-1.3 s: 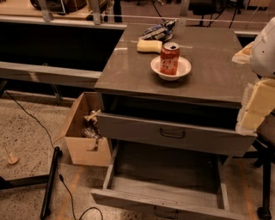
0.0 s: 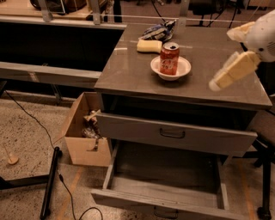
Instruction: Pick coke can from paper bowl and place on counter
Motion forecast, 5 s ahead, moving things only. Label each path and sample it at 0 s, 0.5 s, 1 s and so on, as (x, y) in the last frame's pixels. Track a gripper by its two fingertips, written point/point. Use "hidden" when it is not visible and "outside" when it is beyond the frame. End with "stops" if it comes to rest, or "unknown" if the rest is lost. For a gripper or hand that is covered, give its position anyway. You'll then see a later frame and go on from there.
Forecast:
robot gripper with yellow fingers: (212, 86)/(229, 34) (188, 68)/(213, 30) (180, 60)/(209, 28) (176, 65)/(206, 34) (172, 72)/(205, 46) (166, 75)/(199, 50) (161, 70)/(195, 47) (157, 64)/(190, 42) (158, 64)/(179, 49) (160, 63)/(173, 53) (162, 59)/(175, 49)

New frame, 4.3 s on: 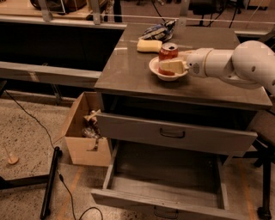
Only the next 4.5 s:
red coke can: (168, 59) (170, 56) (185, 51) (206, 46) (227, 41) (234, 53) (231, 60) (229, 63) stops
robot gripper with yellow fingers: (160, 65)/(172, 55) (162, 60)/(174, 50) (176, 56)/(188, 46) (196, 51)/(208, 41) (216, 46)/(228, 36) (222, 56)/(235, 47) (220, 63)/(232, 54) (217, 65)/(230, 57) (214, 68)/(238, 60) (213, 71)/(252, 62)

